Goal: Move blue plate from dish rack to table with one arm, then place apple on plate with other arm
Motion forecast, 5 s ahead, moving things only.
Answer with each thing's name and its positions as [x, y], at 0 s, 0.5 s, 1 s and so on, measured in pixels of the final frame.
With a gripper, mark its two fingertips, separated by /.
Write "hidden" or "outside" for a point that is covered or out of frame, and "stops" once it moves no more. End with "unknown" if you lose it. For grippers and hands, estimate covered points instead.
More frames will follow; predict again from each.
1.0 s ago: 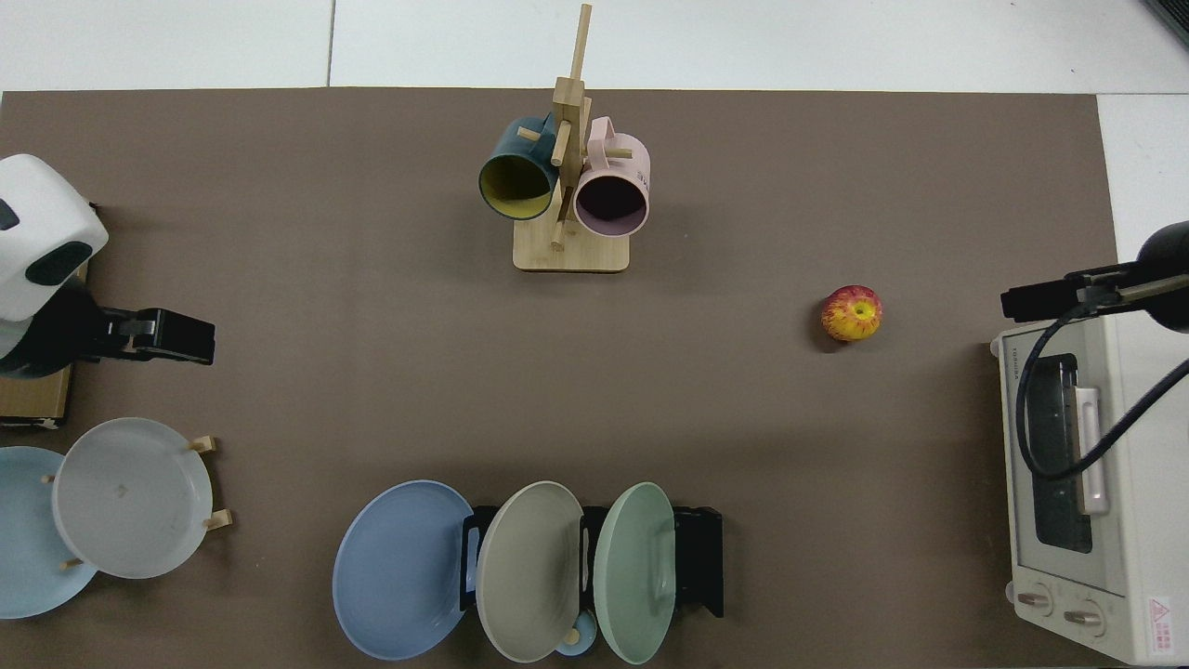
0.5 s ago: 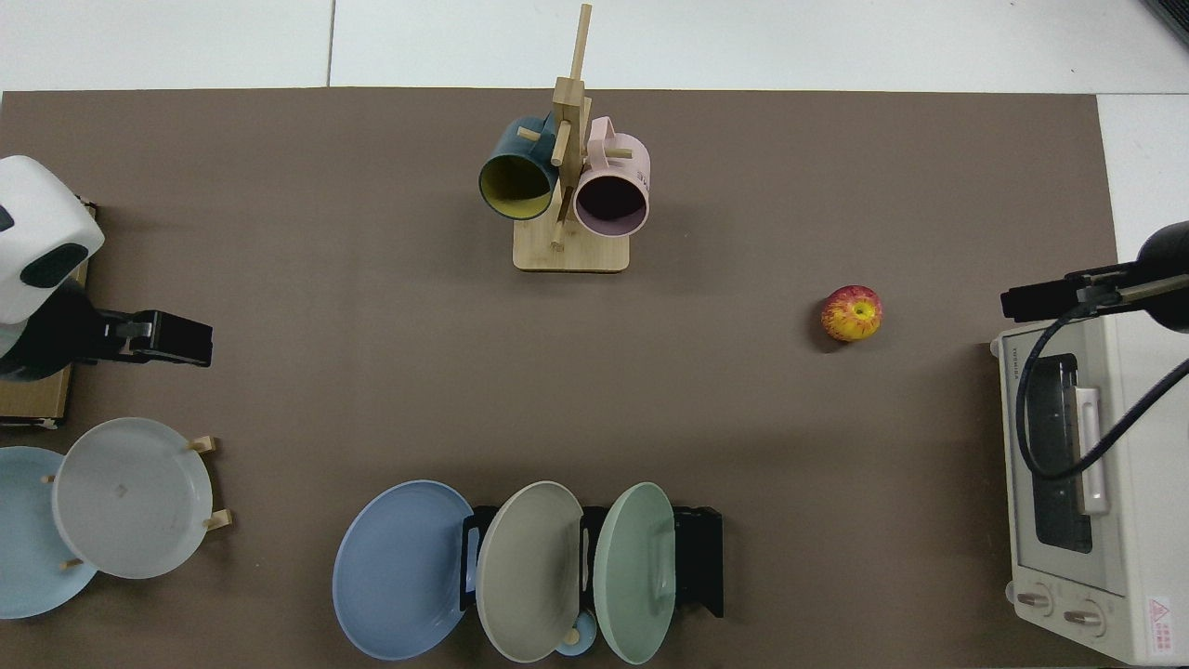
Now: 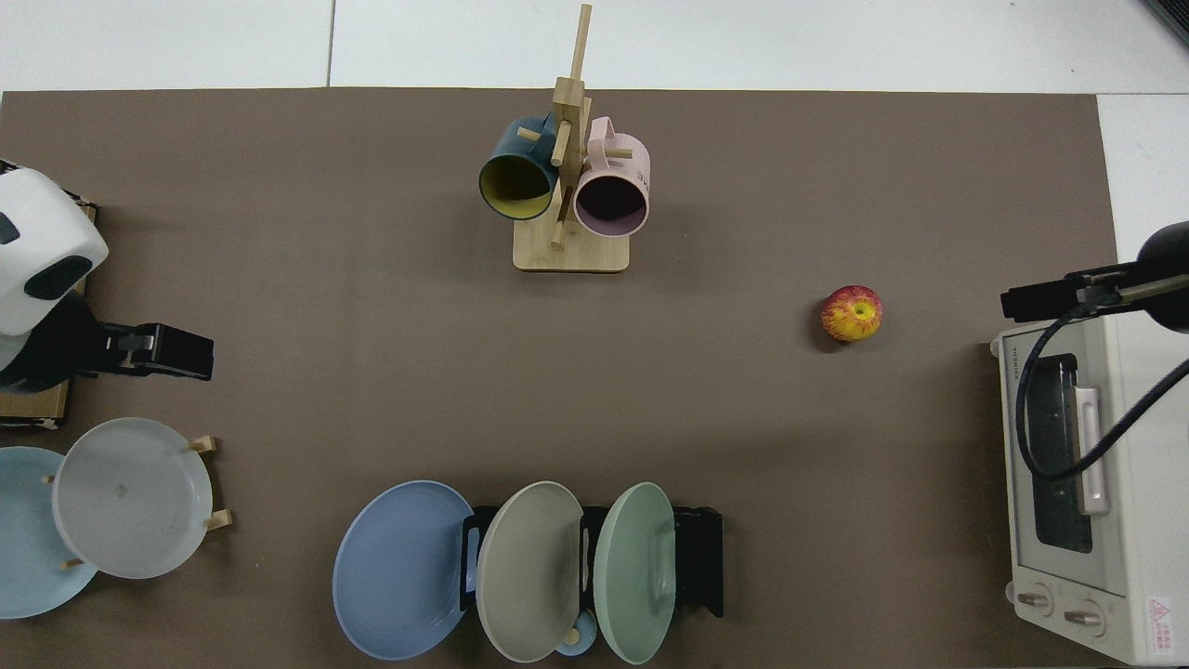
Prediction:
blue plate: [405, 569] [405, 569] [405, 569] [405, 569] [404, 569] [401, 571] [383, 522] [406, 431] [486, 389] [549, 390] [565, 392]
robot's left gripper: [205, 369]/[98, 368] [265, 409]/[169, 405] [390, 516]/[316, 506] [398, 546]/[325, 533] [396, 561]/[337, 549] [364, 560]/[355, 559] [330, 549]/[320, 548] [341, 431]/[332, 431] [447, 382]/[439, 384] [503, 391]/[496, 392] [521, 390]/[495, 394]
robot's right gripper: [1109, 289]/[1013, 305] [1109, 289]/[1013, 305] [1109, 289]/[1013, 305] [1109, 289]/[1013, 305] [1109, 292]/[1012, 309] [1062, 313]/[969, 333] [956, 312]/[874, 324] [898, 301]/[827, 308] [886, 311]/[819, 316] [891, 302]/[825, 308] [882, 309]/[821, 315]

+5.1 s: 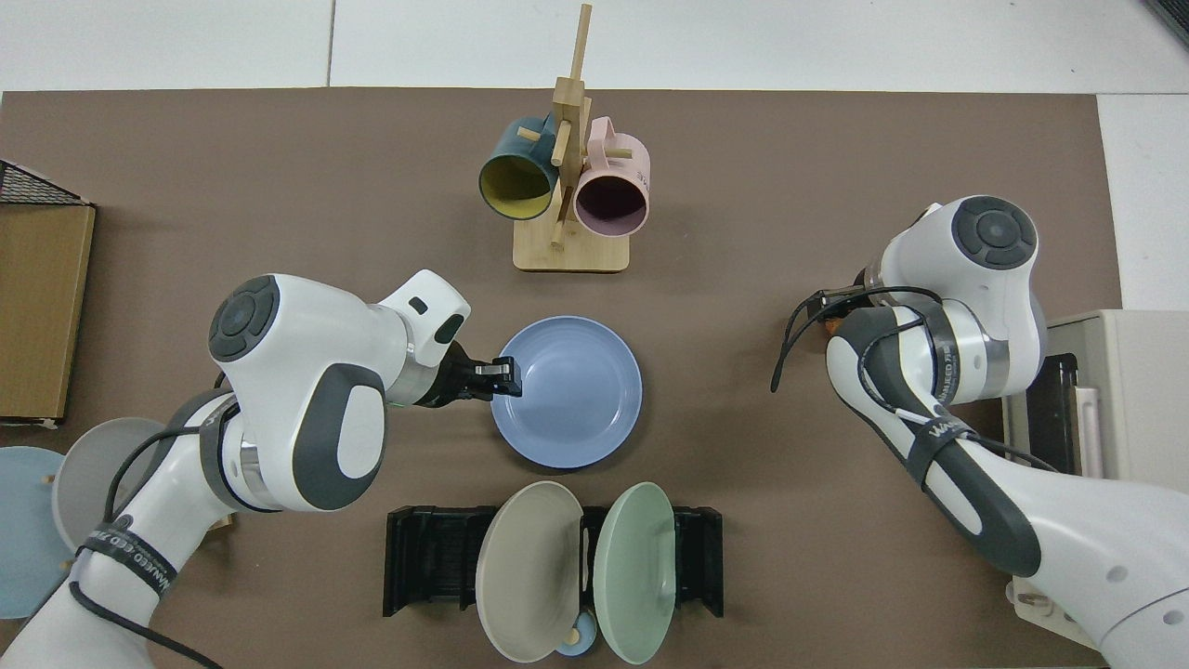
red-yellow apple: [851, 314] hidden [817, 305] [702, 332] [628, 353] hidden [557, 400] stops
robot's left gripper: [522, 389]/[494, 393] [457, 367]/[424, 367] [306, 336]/[231, 327] [259, 357]/[157, 338] [235, 353]/[133, 337] [235, 352]/[132, 337] [223, 348]/[119, 339] stops
robot's right gripper: [878, 310]/[823, 315] [877, 308]/[824, 313] [871, 295]/[812, 299] [749, 328]/[688, 324] [628, 373]/[571, 362] [590, 397]/[538, 384] [594, 401]/[529, 383] [704, 319]/[629, 302] [878, 258]/[801, 254] [1024, 246]/[940, 244] [1069, 289]/[977, 288]

